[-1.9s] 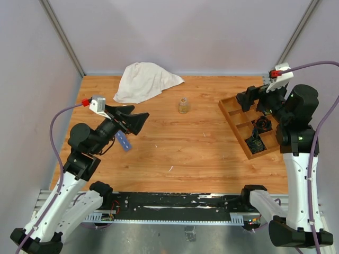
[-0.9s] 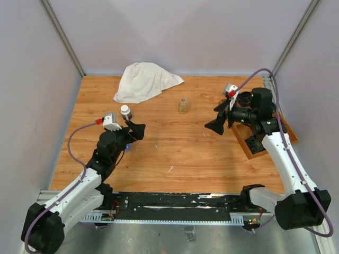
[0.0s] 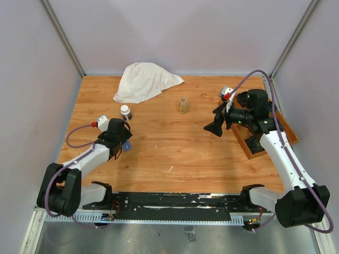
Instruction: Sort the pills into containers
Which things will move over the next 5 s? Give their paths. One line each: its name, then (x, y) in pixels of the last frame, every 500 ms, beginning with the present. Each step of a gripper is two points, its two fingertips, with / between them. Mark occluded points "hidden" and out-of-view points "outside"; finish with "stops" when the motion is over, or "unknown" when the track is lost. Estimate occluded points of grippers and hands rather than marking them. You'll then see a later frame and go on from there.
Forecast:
blue weekly pill organizer: (120, 137) (120, 137) (121, 138) (146, 143) (164, 147) (178, 149) (189, 152) stops
robot's left gripper: (116, 142)/(126, 132) (116, 142)/(126, 136) (120, 142)/(126, 139) (140, 147)/(147, 146) (174, 152)/(179, 157) (185, 147)/(190, 160) (171, 151)/(178, 170) (175, 152)/(181, 169) (176, 151)/(182, 164) (178, 152)/(182, 162) (180, 154)/(182, 161)
robot's right gripper: (204, 127)/(212, 112) (204, 127)/(212, 112) (204, 127)/(213, 112) (205, 127)/(214, 111) (209, 126)/(219, 109) (215, 127)/(226, 111) (210, 160)/(205, 139) (202, 160)/(194, 142) (196, 161)/(190, 143) (193, 159)/(187, 140) (191, 158)/(187, 139)

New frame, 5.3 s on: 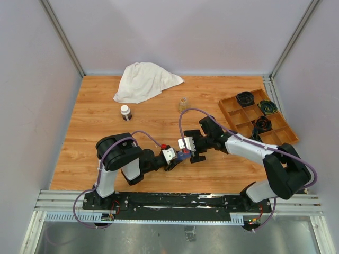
robot's left gripper: (180, 154)/(183, 161) (181, 155)/(183, 161) (181, 155)/(184, 162) (182, 156)/(184, 163) (182, 157)/(185, 163) (183, 157)/(185, 164) (183, 157)/(185, 164) (181, 154)/(186, 166) (180, 148)/(186, 164) (176, 131)/(186, 144) (152, 113)/(164, 115)
robot's right gripper: (190, 158)/(186, 139) (190, 156)/(188, 138) (190, 154)/(189, 136) (189, 149)/(190, 132) (189, 146)/(192, 131) (188, 146)/(192, 131) (188, 147)/(192, 132) (187, 143)/(192, 127) (192, 141)/(197, 123) (198, 134)/(203, 115) (196, 142)/(200, 124)

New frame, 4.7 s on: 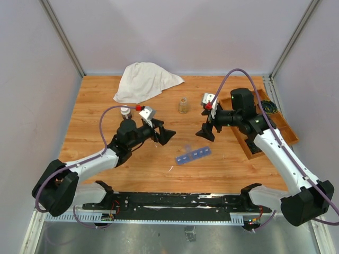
pill bottle with white cap: (126, 112) hidden hidden hidden (126, 112) (126, 112) (126, 112) (127, 113) (135, 113) (161, 123) (176, 137)
robot's left gripper: (164, 123)/(176, 132) (145, 110)/(159, 109) (123, 104)/(140, 99) (116, 109)/(132, 103) (118, 112)/(133, 106) (119, 112)/(132, 107) (120, 113)/(132, 108) (121, 112)/(131, 108) (128, 112)/(136, 109) (160, 115)/(166, 115) (176, 131)/(181, 133)
robot's right gripper: (196, 133)/(202, 114) (196, 140)/(201, 122) (197, 140)/(202, 122) (197, 140)/(201, 122) (196, 140)/(201, 122) (196, 140)/(201, 122) (196, 140)/(201, 122) (196, 140)/(201, 122) (196, 141)/(201, 122) (196, 141)/(201, 123) (197, 149)/(197, 127)

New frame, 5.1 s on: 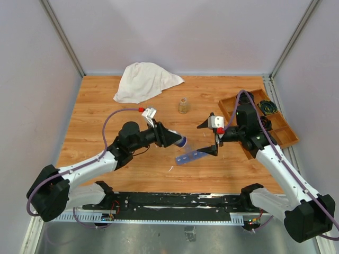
pill bottle with white cap: (177, 139) (174, 141) (175, 142) (176, 142) (178, 143) (179, 144) (182, 143) (184, 142) (184, 143) (185, 145) (185, 146)
robot's left gripper: (176, 133)/(181, 136) (173, 136)/(177, 138) (174, 137)/(178, 139) (175, 137)/(179, 139) (176, 137)/(179, 140) (178, 139)/(181, 141) (182, 138)/(186, 140) (182, 137)/(186, 139) (179, 135)/(186, 139) (174, 137)/(182, 143) (182, 142)/(186, 145)
robot's right gripper: (197, 149)/(197, 128) (197, 152)/(196, 129) (197, 152)/(195, 130) (197, 152)/(195, 130) (196, 152)/(195, 130) (190, 156)/(188, 134) (180, 152)/(182, 134) (179, 150)/(181, 137) (180, 151)/(181, 139) (182, 154)/(182, 143) (183, 154)/(183, 142)

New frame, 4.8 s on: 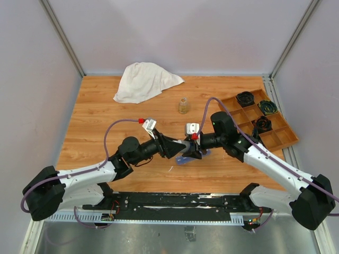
pill bottle with white cap: (185, 146) (185, 147) (185, 146) (185, 146) (185, 146) (187, 147) (189, 149) stops
robot's left gripper: (180, 141)/(185, 145) (183, 143)/(187, 146) (183, 144)/(187, 146) (183, 143)/(187, 145) (180, 140)/(186, 144) (169, 143)/(174, 157) (172, 145)/(176, 168) (179, 142)/(183, 160) (182, 143)/(185, 158) (183, 144)/(186, 156) (184, 146)/(185, 154)
robot's right gripper: (182, 154)/(182, 143) (183, 156)/(183, 140) (182, 155)/(182, 140) (181, 154)/(181, 143) (181, 153)/(181, 142) (184, 154)/(184, 142) (189, 158)/(187, 146) stops

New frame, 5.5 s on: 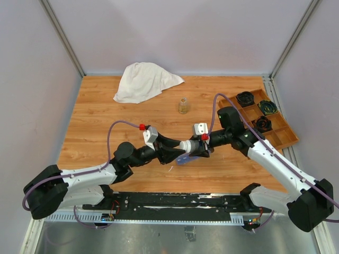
robot's left gripper: (182, 144)/(185, 149) (183, 143)/(186, 146) (176, 136)/(184, 147) (177, 138)/(184, 158) (182, 135)/(186, 152) (184, 140)/(186, 152) (185, 141)/(187, 152) (186, 144)/(187, 150) (186, 144)/(189, 148) (181, 144)/(188, 154) (174, 142)/(181, 160)

